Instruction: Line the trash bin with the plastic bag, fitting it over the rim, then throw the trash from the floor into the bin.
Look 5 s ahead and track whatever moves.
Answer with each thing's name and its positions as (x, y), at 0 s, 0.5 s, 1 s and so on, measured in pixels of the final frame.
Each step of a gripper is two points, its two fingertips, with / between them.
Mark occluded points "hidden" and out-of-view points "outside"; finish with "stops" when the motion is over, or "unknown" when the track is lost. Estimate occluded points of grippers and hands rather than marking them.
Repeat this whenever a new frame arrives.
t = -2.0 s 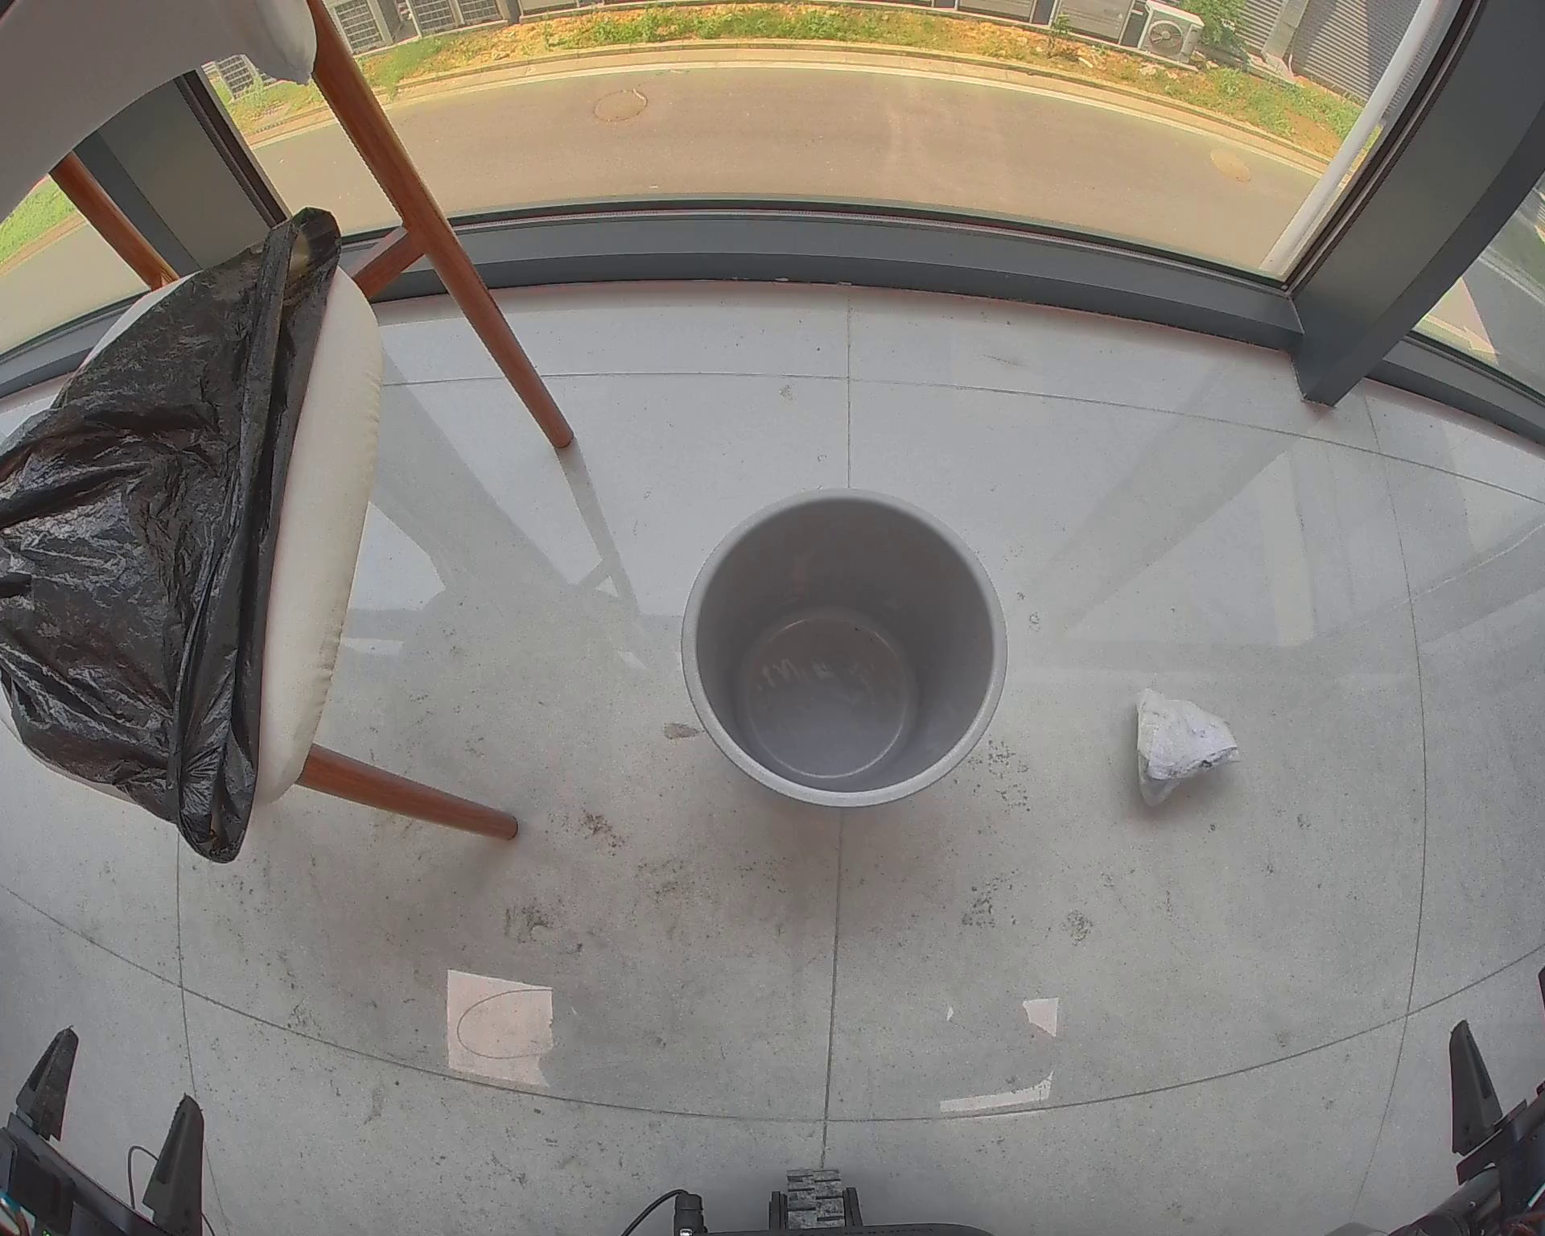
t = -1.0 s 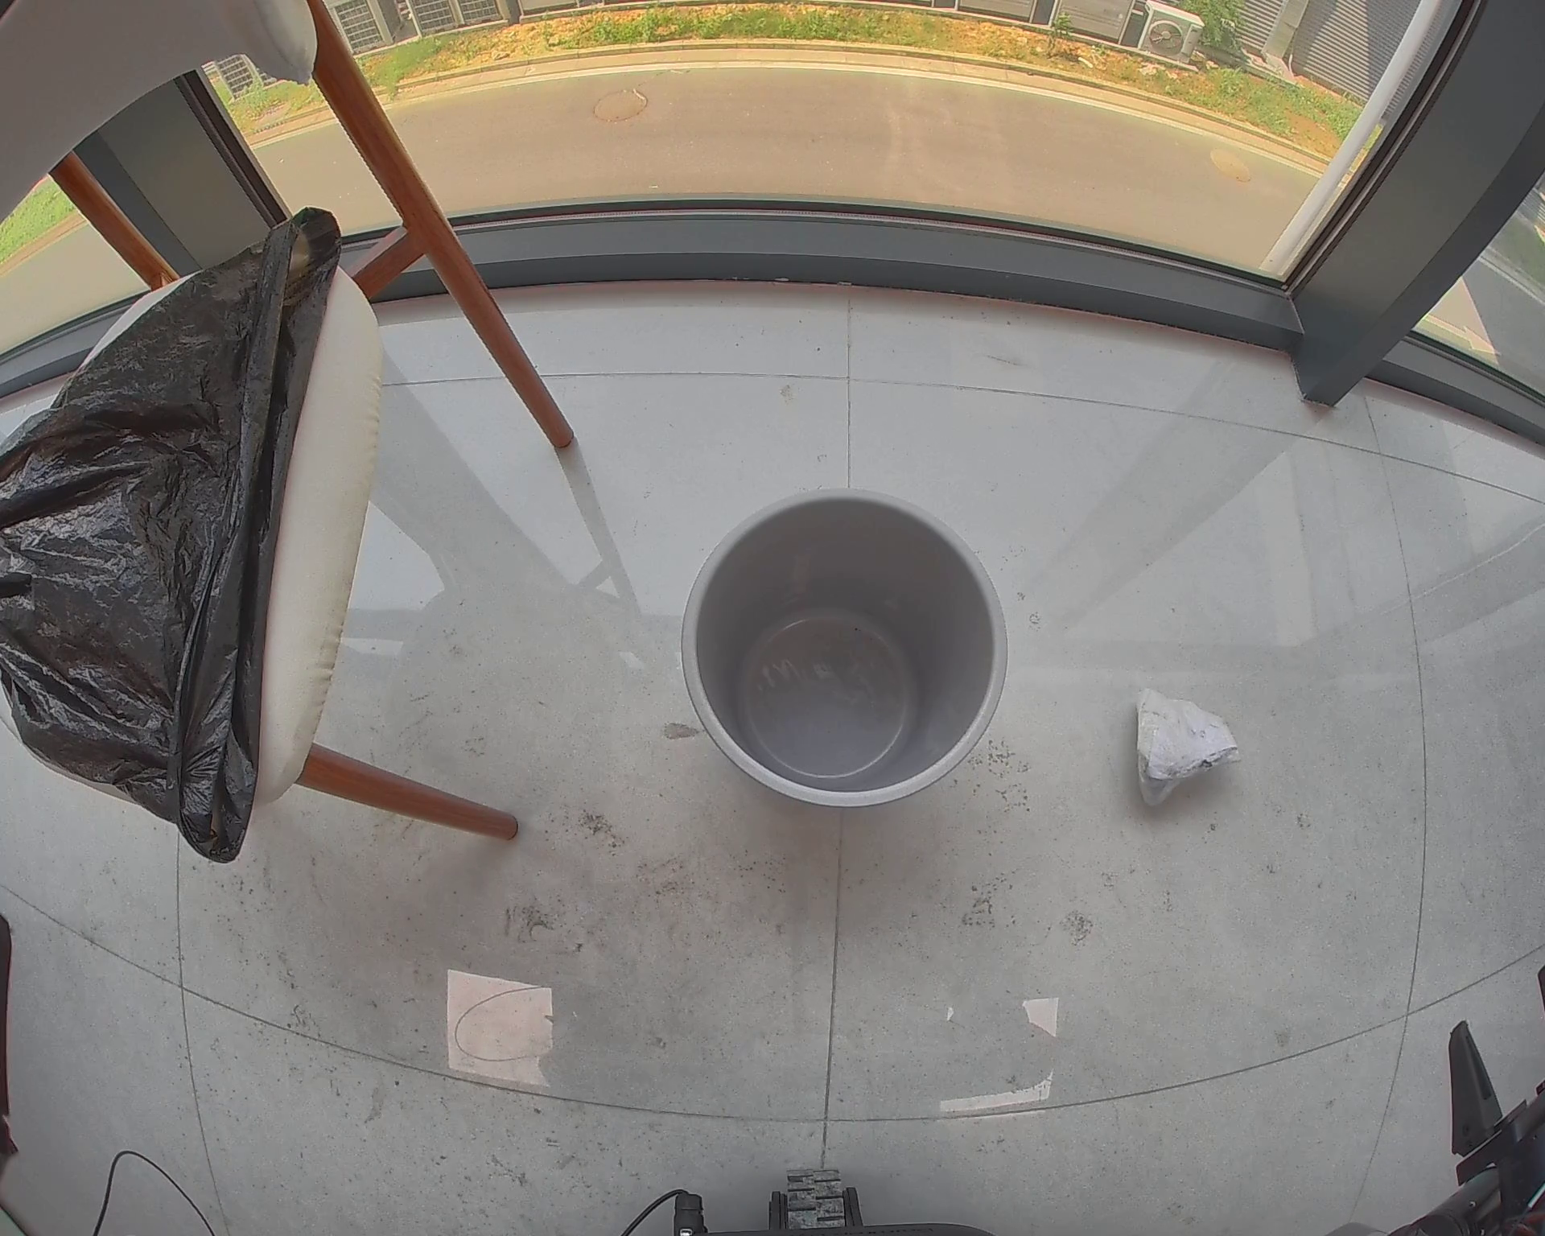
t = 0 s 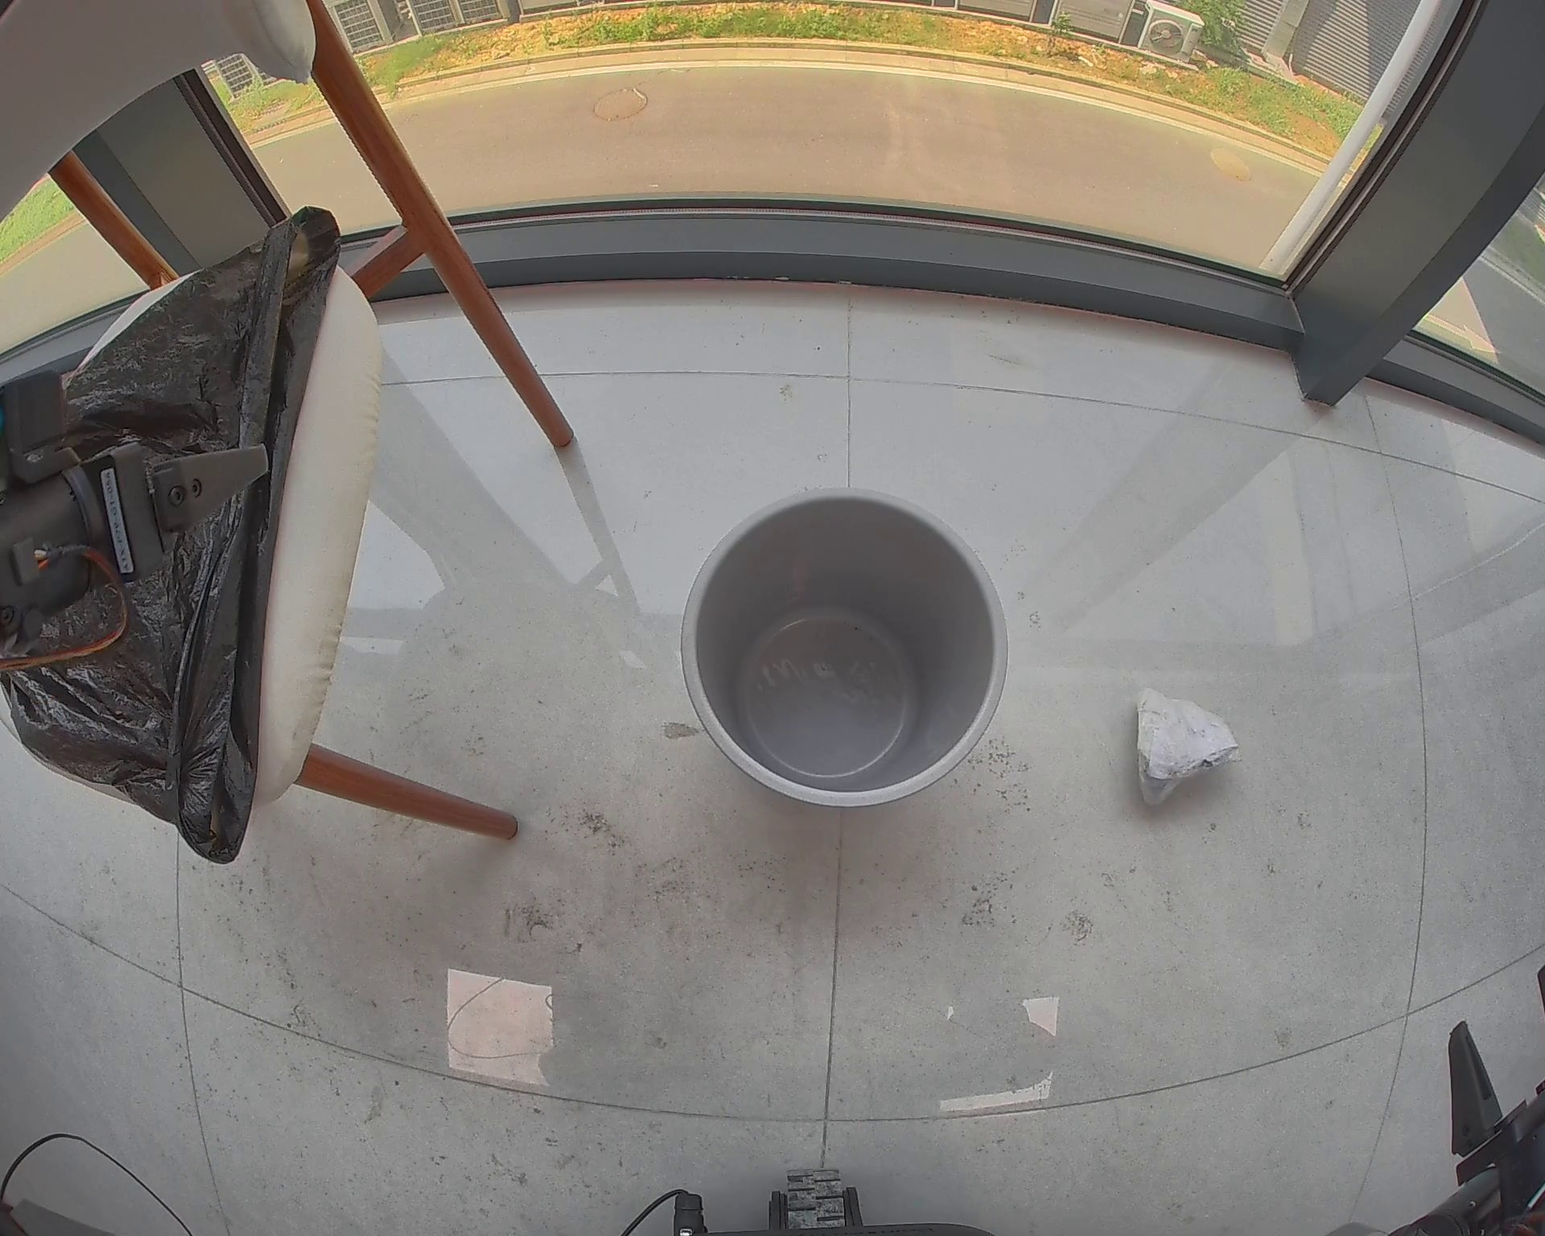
black plastic bag: (164, 536) (161, 539) (158, 542) (154, 546) (186, 566) (188, 606) (152, 645) (148, 605) (228, 566) (462, 587) (647, 579)
crumpled white paper: (1181, 744) (1181, 744) (1181, 744) (1181, 744) (1181, 744) (1181, 744) (1180, 746) (1166, 751) (1142, 757) stops
robot's left gripper: (152, 487)/(260, 458) (212, 447)/(321, 418) (200, 478)/(306, 449) (239, 487)/(251, 484) (267, 470)/(275, 463) (274, 401)/(276, 389) (181, 508)/(175, 494) (123, 481)/(111, 470) (149, 464)/(126, 454) (422, 460)/(407, 451) (619, 542)/(614, 540)

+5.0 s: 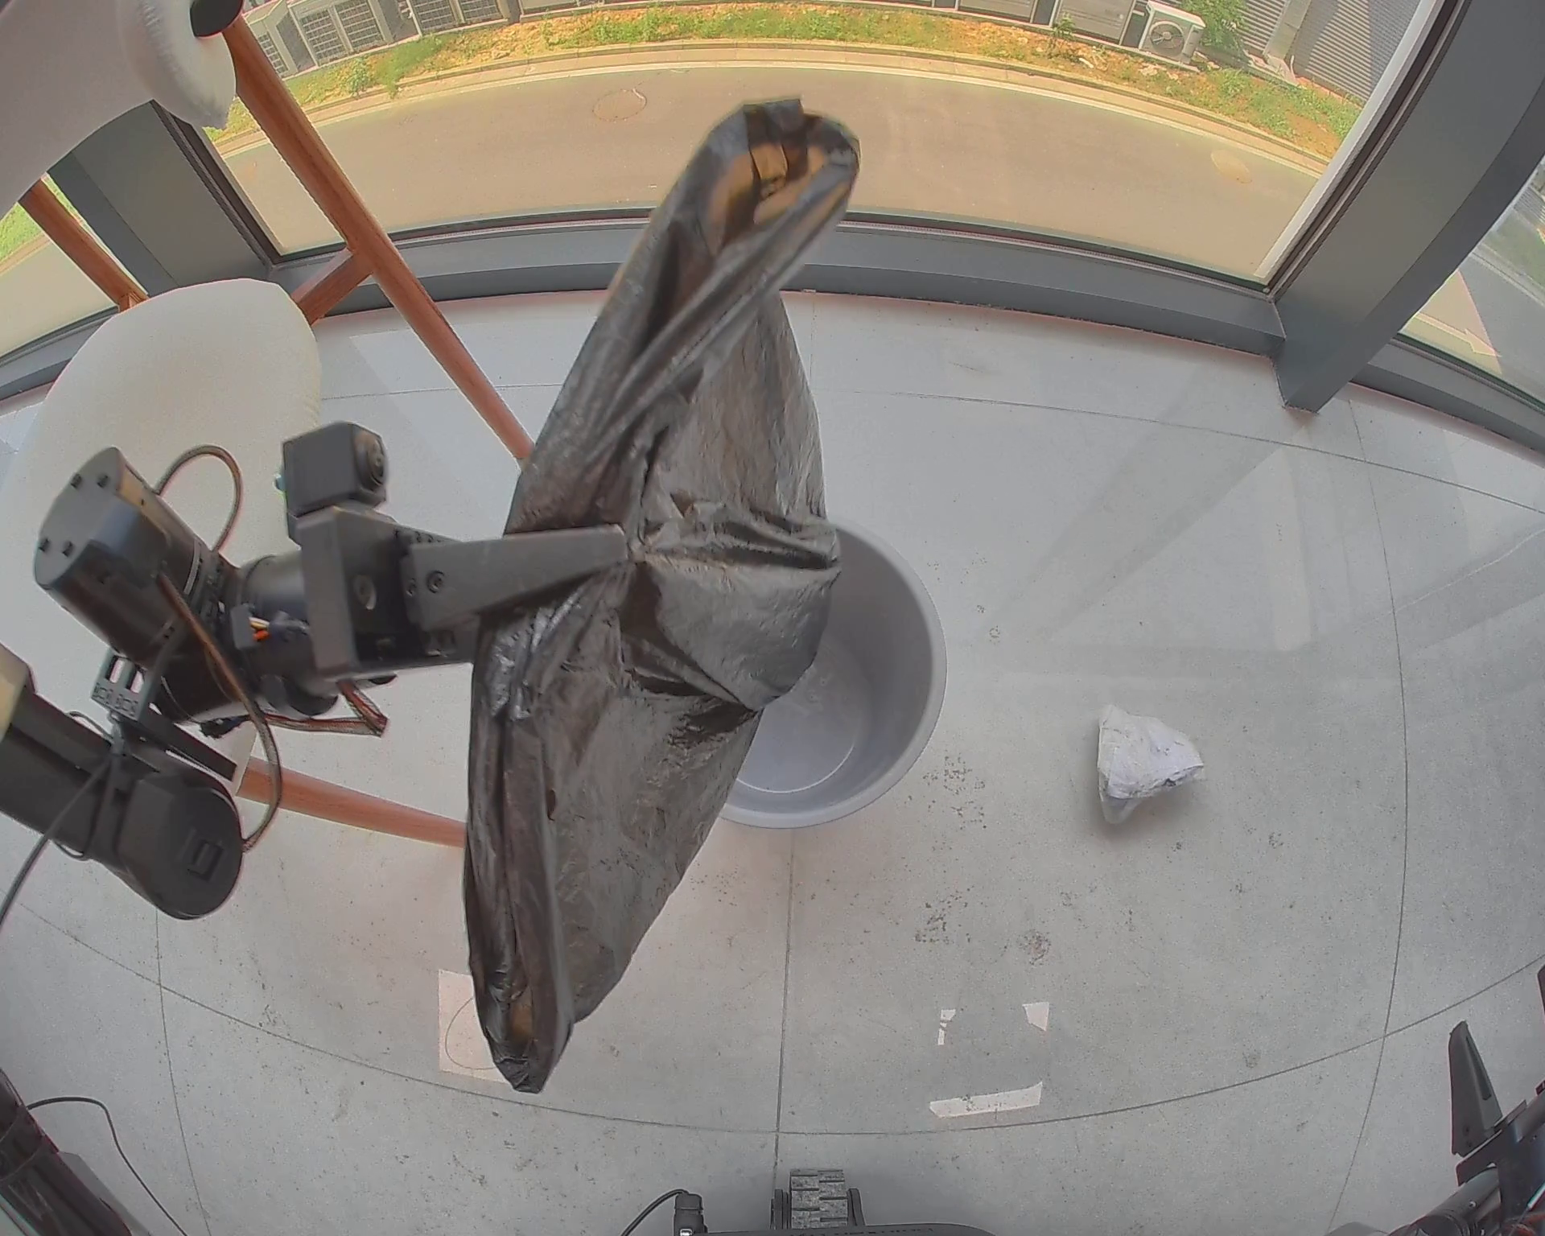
black plastic bag: (647, 579) (698, 642) (712, 700) (782, 623) (797, 652) (789, 684) (782, 717) (777, 738) stops
robot's left gripper: (619, 542)/(614, 540) (684, 566)/(685, 561) (736, 636)/(741, 632) (845, 540)/(853, 540) (884, 623)/(891, 627) (826, 736)/(831, 745) (818, 773)/(823, 782) (833, 763)/(839, 771) (830, 772)/(836, 779) stops
robot's right gripper: (1460, 1026)/(1541, 975) (1460, 1026)/(1541, 975) (1461, 1025)/(1541, 975) (1461, 1025)/(1541, 975) (1460, 1026)/(1541, 975) (1444, 1044)/(1532, 974) (1531, 914)/outside (1308, 698)/(1348, 747) (1059, 701)/(1156, 753) (1018, 645)/(1118, 702) (952, 640)/(1058, 694)

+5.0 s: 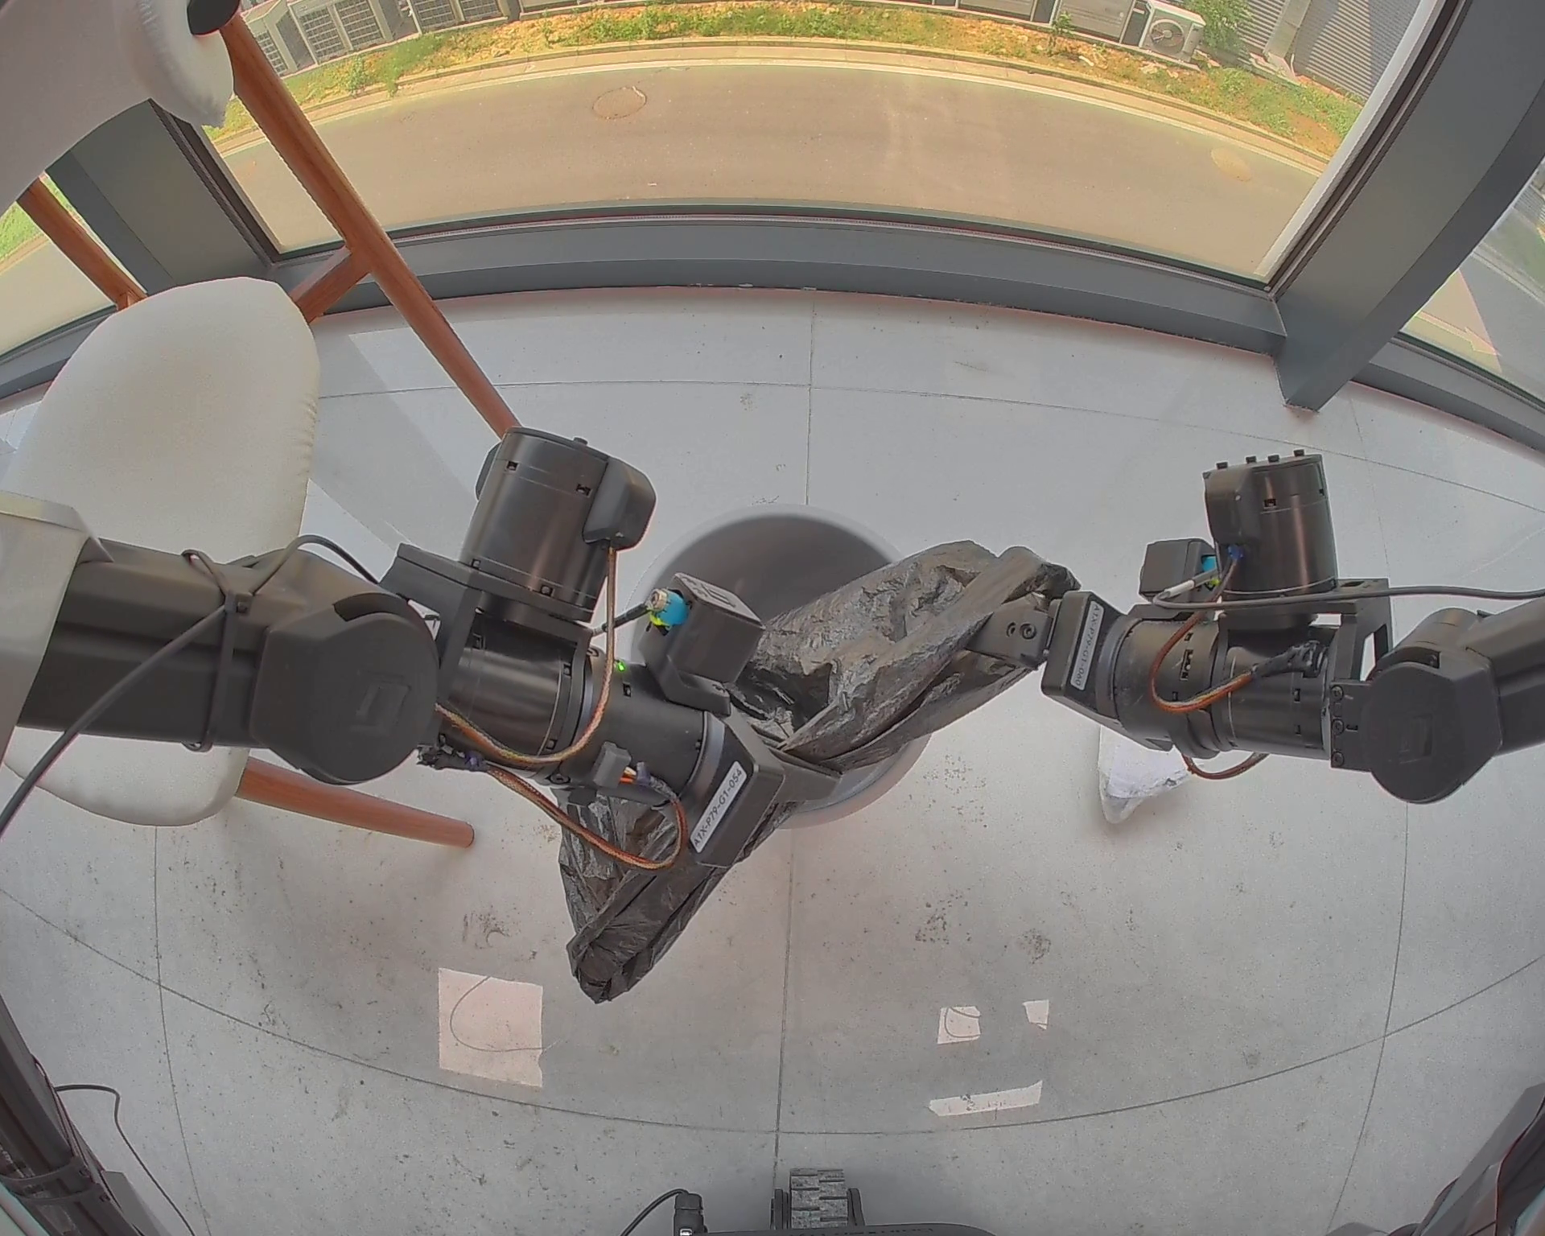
black plastic bag: (782, 739) (787, 739) (794, 741) (798, 723) (822, 719) (826, 719) (826, 717) (826, 703) (802, 638) (799, 610) (802, 594)
robot's left gripper: (826, 776)/(833, 784) (832, 777)/(838, 784) (840, 793)/(847, 800) (824, 733)/(889, 771) (852, 747)/(970, 801) (833, 736)/(951, 788) (834, 753)/(932, 795) (859, 739)/(866, 741) (751, 523)/(757, 523) (714, 429)/(721, 428) (694, 452)/(700, 451)
robot's right gripper: (952, 640)/(1058, 694) (938, 666)/(976, 683) (951, 667)/(956, 669) (979, 644)/(983, 646) (987, 649)/(992, 650) (987, 650)/(992, 651) (990, 643)/(995, 644) (993, 638)/(998, 640) (984, 589)/(988, 590) (1012, 465)/(1016, 465) (956, 608)/(1039, 595)

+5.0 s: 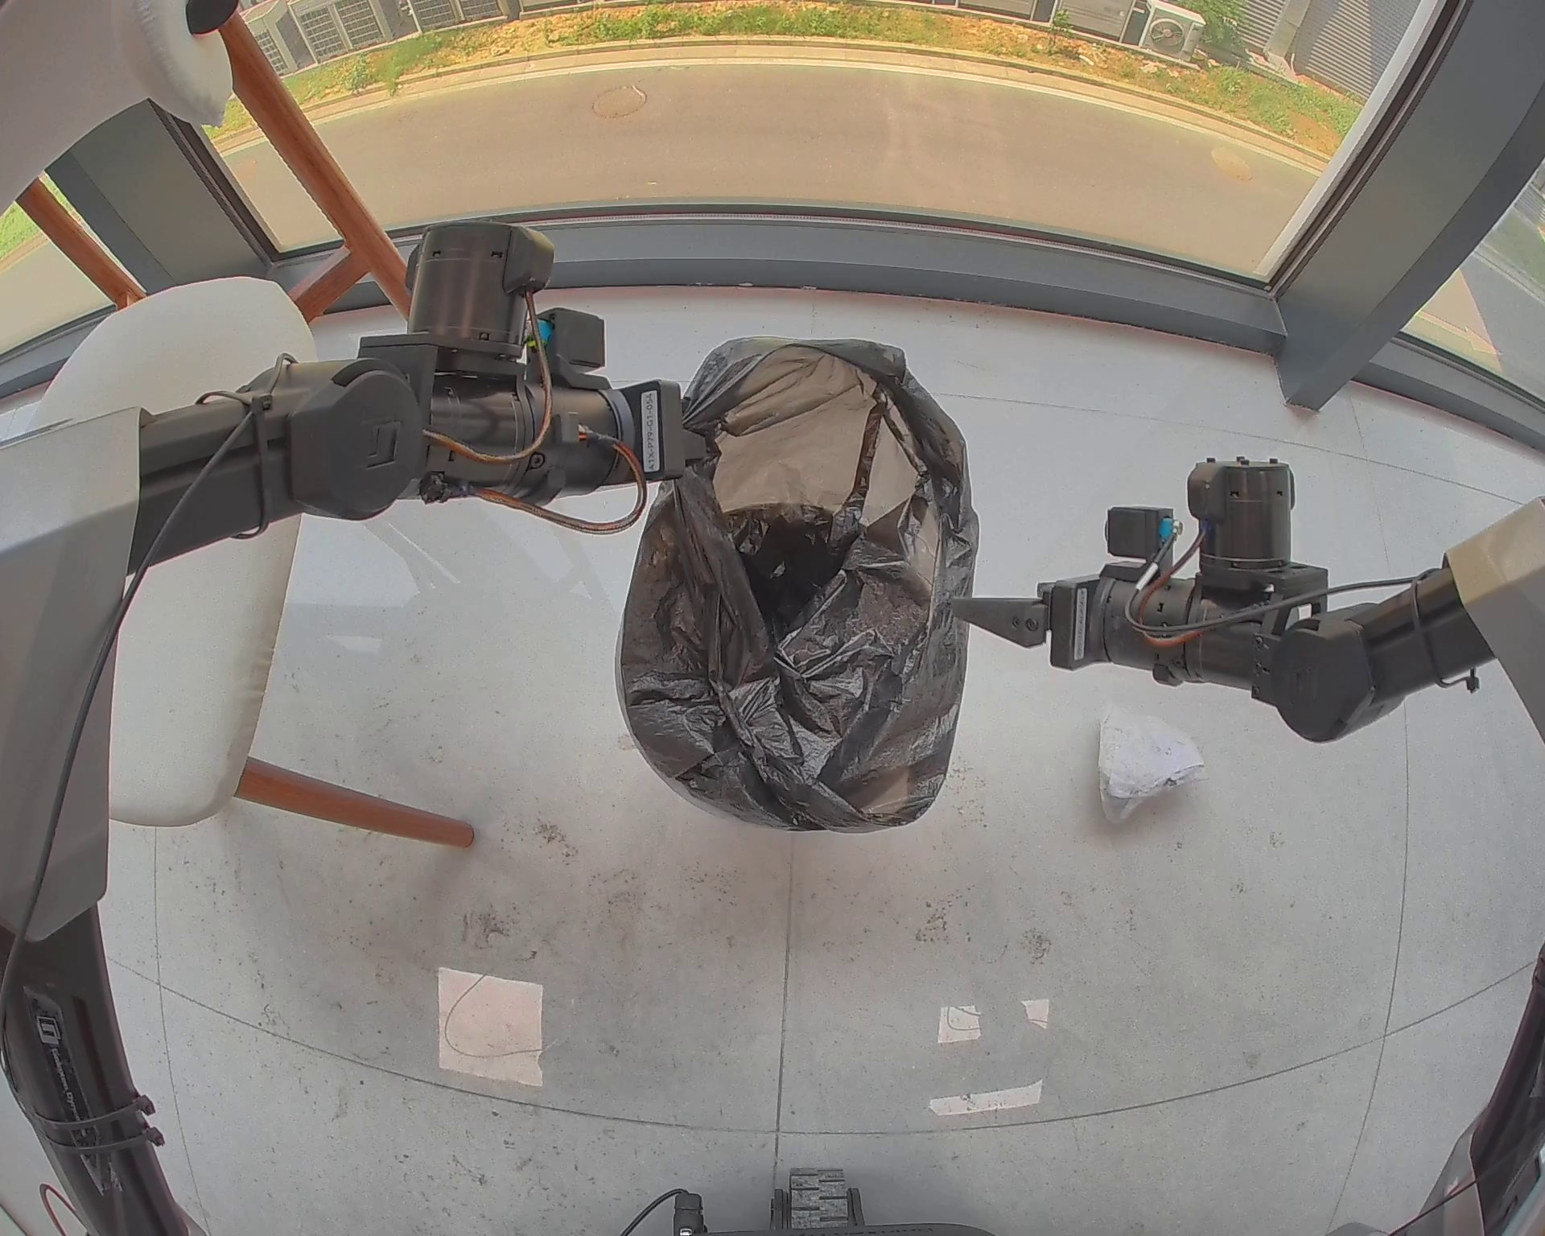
black plastic bag: (802, 594) (782, 613) (768, 611) (770, 622) (772, 632) (776, 632) (793, 636) (798, 639) stops
robot's left gripper: (694, 452)/(700, 451) (627, 548)/(633, 547) (580, 567)/(585, 566) (528, 591)/(632, 571) (618, 593)/(743, 564) (669, 641)/(802, 620) (673, 676)/(802, 660) (705, 645)/(826, 611) (726, 648)/(838, 599) (716, 651)/(835, 597) (725, 702)/(843, 646)
robot's right gripper: (956, 608)/(1039, 595) (984, 668)/(1066, 640) (945, 706)/(1029, 679) (948, 703)/(1040, 704) (905, 738)/(1003, 755) (922, 750)/(929, 751) (963, 679)/(967, 680) (979, 655)/(984, 656) (976, 656)/(980, 657) stops

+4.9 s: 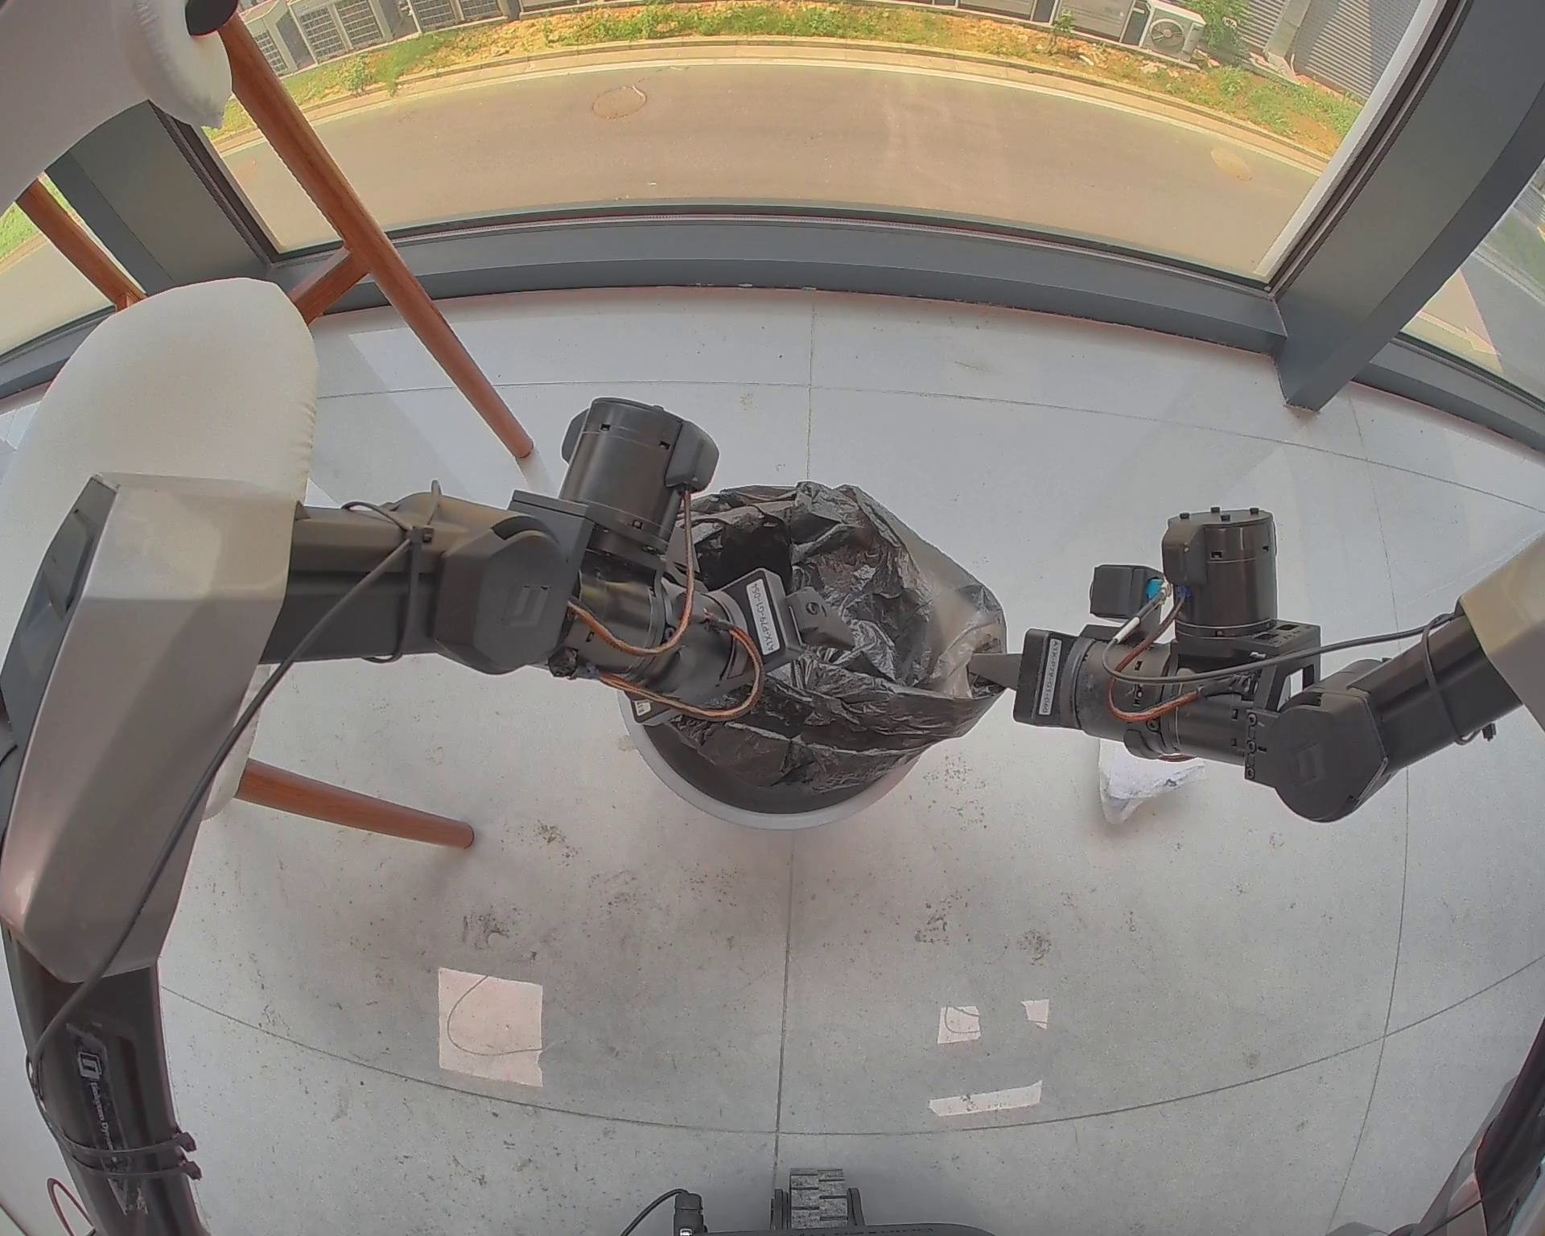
black plastic bag: (804, 642) (818, 632) (826, 632) (811, 650) (797, 668) (782, 686) stops
crumpled white paper: (1144, 760) (1144, 760) (1144, 760) (1144, 760) (1144, 760) (1144, 760) (1144, 760) (1144, 760) (1144, 760) (1130, 760) (1128, 728)
robot's left gripper: (725, 702)/(845, 645) (770, 645)/(808, 618) (790, 612)/(795, 608) (743, 765)/(748, 763) (727, 822)/(732, 820) (644, 887)/(773, 861) (580, 932)/(703, 909) (629, 894)/(757, 874) (615, 895)/(743, 875) (607, 894)/(734, 874) (588, 905)/(713, 884)
robot's right gripper: (974, 667)/(978, 668) (973, 678)/(978, 678) (984, 684)/(988, 684) (993, 664)/(1001, 663) (1000, 763)/(1094, 753) (1118, 716)/(1201, 724) (1157, 699)/(1234, 712) (1163, 718)/(1235, 733) (1172, 732)/(1238, 748) (1145, 750)/(1208, 774) (1136, 742)/(1152, 748)

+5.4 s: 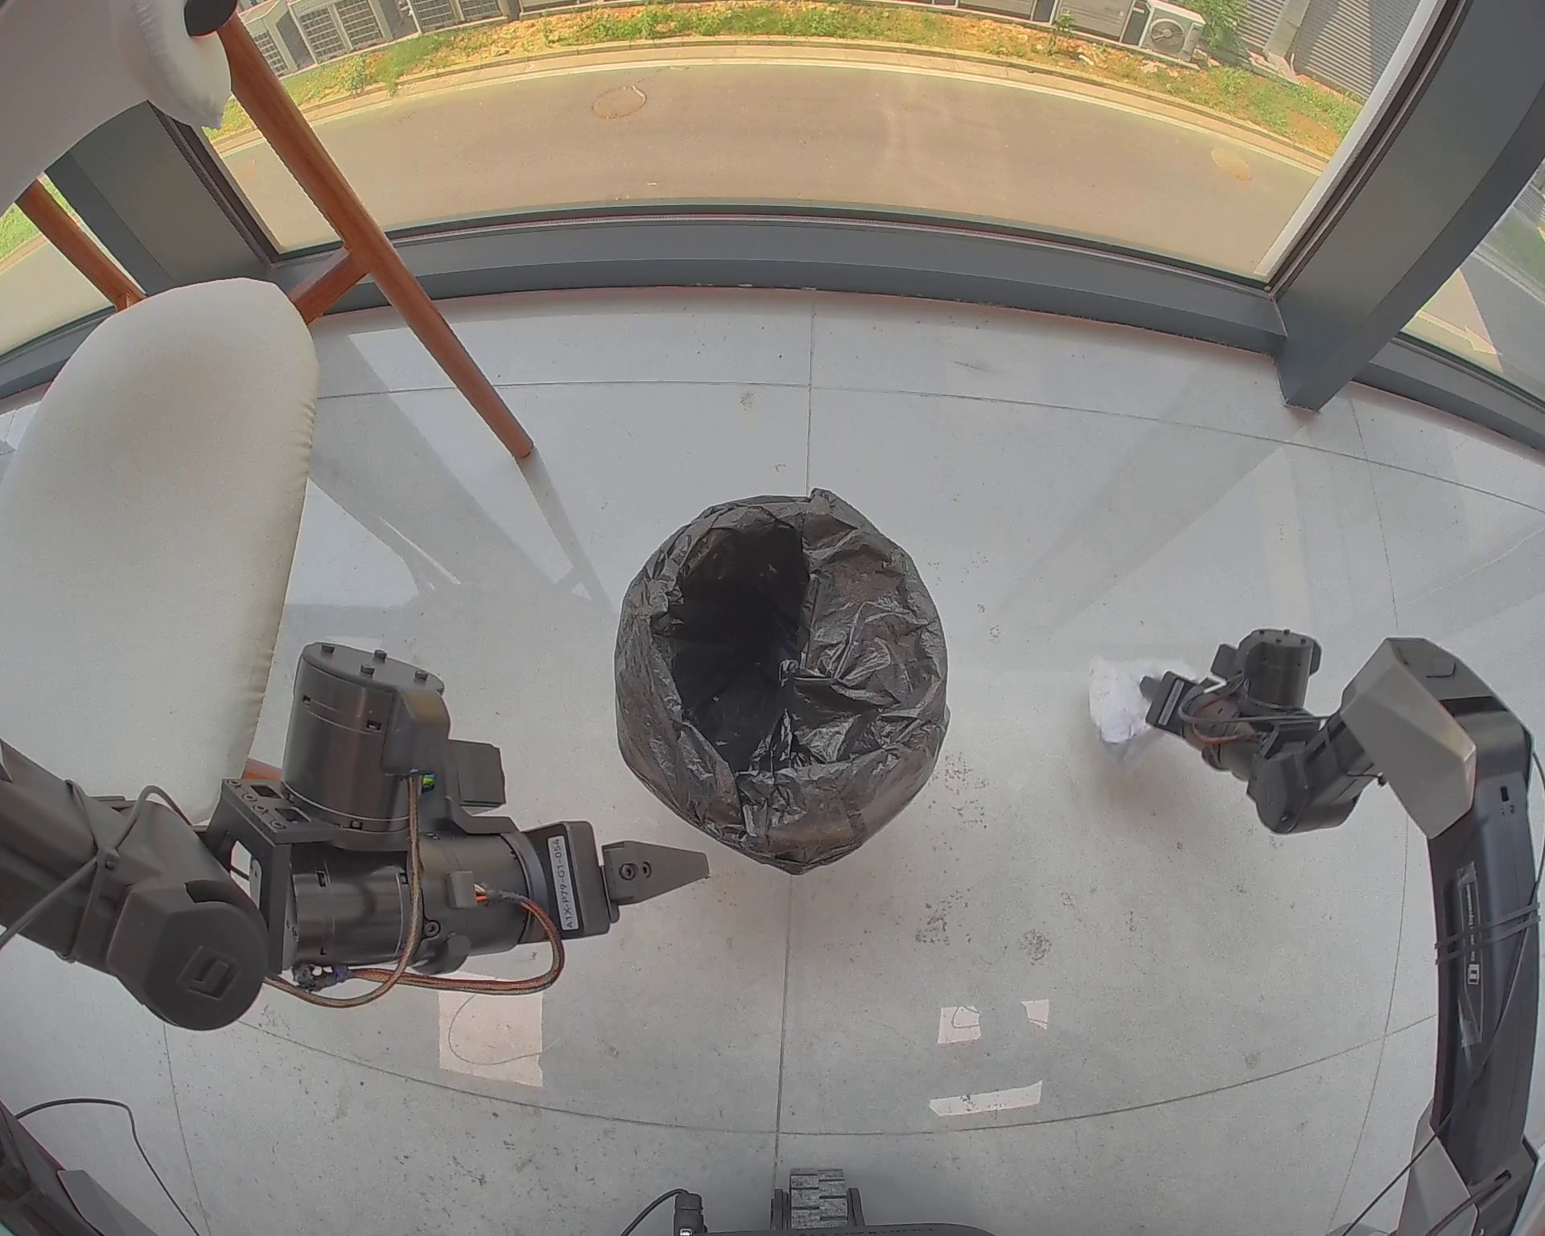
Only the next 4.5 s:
crumpled white paper: (1127, 703) (1005, 628) (882, 554) (799, 591) (765, 659) stops
robot's left gripper: (577, 891)/(700, 868) (522, 888)/(642, 865) (440, 929)/(551, 931) (427, 898)/(530, 905) (339, 822)/(421, 827) (112, 841)/(163, 873) (127, 1032)/(245, 1150) (76, 1038)/(188, 1096) stops
robot's right gripper: (1150, 681)/(1156, 683) (1076, 561)/(1083, 564) (862, 512)/(871, 513) (828, 427)/(922, 451) (1241, 395)/(1310, 440) (1490, 600)/(1543, 615) (1440, 1002)/(1521, 963) (1424, 1049)/(1510, 986) (1454, 1026)/(1536, 978) (1457, 1030)/(1538, 976)

